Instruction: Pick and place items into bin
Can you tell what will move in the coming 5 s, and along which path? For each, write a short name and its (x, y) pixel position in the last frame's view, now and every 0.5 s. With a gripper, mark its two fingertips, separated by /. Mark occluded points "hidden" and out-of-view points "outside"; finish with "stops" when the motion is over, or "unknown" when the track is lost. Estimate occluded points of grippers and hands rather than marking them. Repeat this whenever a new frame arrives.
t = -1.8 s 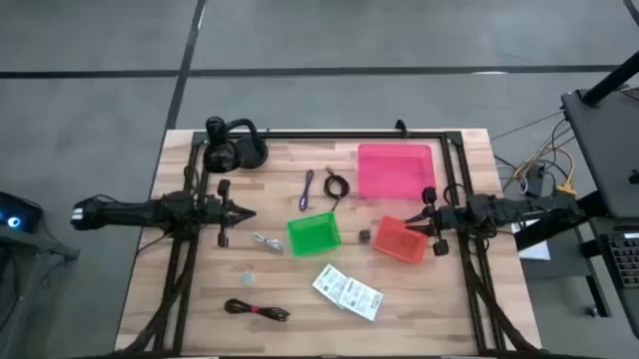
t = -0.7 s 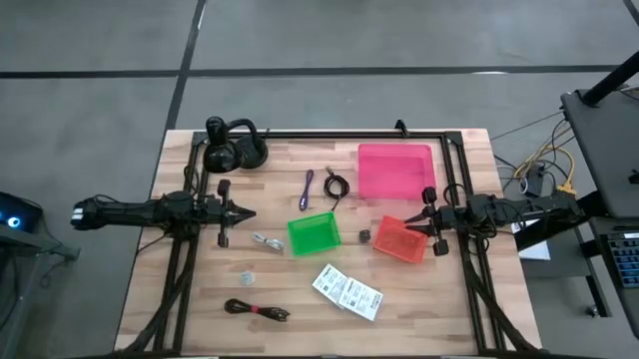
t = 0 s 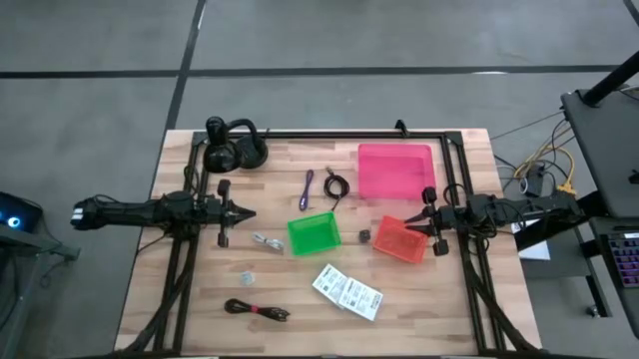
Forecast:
robot's right gripper: (404, 227)/(403, 224) (404, 227)/(403, 224) (404, 227)/(403, 224) (404, 227)/(403, 224) (404, 227)/(403, 224) (404, 227)/(403, 224) (404, 227)/(403, 224) (404, 227)/(403, 224) (404, 227)/(403, 224) (404, 226)/(404, 223) (413, 217)/(413, 213)

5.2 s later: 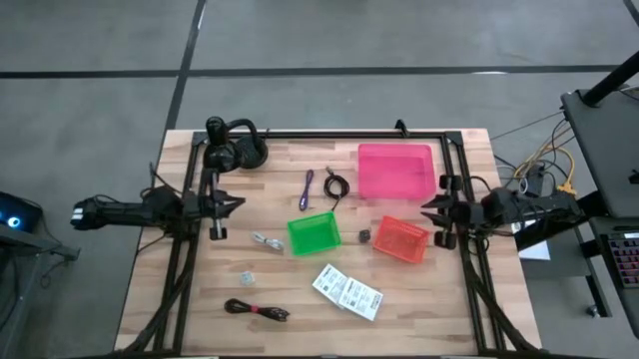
robot's left gripper: (249, 202)/(249, 202) (246, 197)/(246, 197) (253, 190)/(253, 190) (248, 182)/(248, 182) (250, 177)/(250, 177) (254, 163)/(259, 171) (273, 173)/(277, 183) (278, 178)/(282, 188) stops
robot's right gripper: (421, 211)/(421, 208) (435, 197)/(436, 194) (436, 196)/(437, 193) (433, 156)/(435, 154) (404, 162)/(408, 154) (380, 167)/(386, 155) (366, 181)/(370, 169) (362, 183)/(365, 171) (357, 204)/(357, 193) (363, 222)/(360, 207) (361, 234)/(360, 218)

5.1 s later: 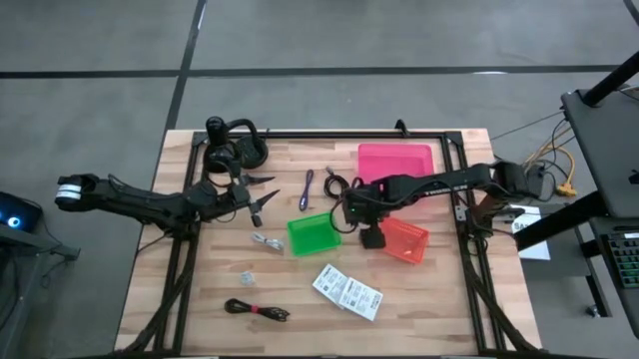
robot's right gripper: (362, 234)/(360, 218) (362, 247)/(360, 231) (363, 243)/(360, 228) (363, 244)/(360, 229) (364, 244)/(361, 230) (364, 242)/(362, 232) (363, 241)/(361, 233) (360, 238)/(358, 230) (369, 234)/(367, 225) (379, 232)/(380, 223) (391, 236)/(392, 227)

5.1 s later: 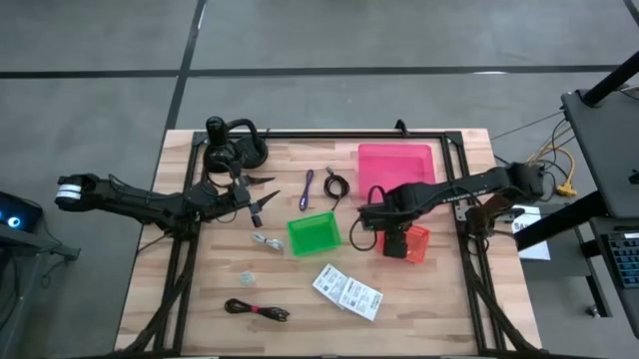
robot's right gripper: (392, 236)/(393, 227) (391, 235)/(392, 227) (392, 235)/(394, 227) (389, 235)/(391, 227) (387, 235)/(390, 226) (387, 235)/(390, 225) (374, 219)/(377, 208) (349, 215)/(350, 203) (344, 209)/(345, 196) stops

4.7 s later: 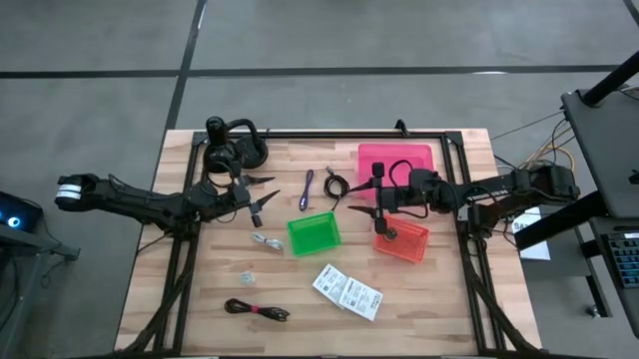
robot's left gripper: (275, 179)/(279, 189) (280, 187)/(282, 198) (281, 218)/(278, 228) (279, 231)/(276, 239) (269, 243)/(270, 249) (257, 257)/(261, 262) (241, 261)/(248, 269) (246, 266)/(251, 275) (243, 268)/(249, 277) stops

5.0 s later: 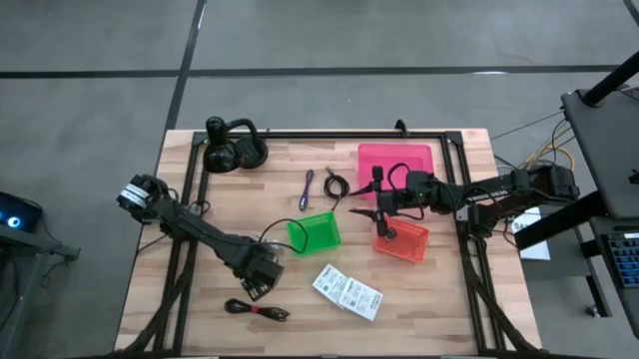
robot's left gripper: (244, 271)/(249, 280) (244, 272)/(248, 281) (241, 276)/(245, 285) (237, 274)/(241, 283) (235, 272)/(241, 286) (234, 272)/(240, 286) (234, 272)/(240, 286) (232, 280)/(235, 288) (230, 275)/(233, 284) (252, 248)/(253, 257) (285, 229)/(285, 238)

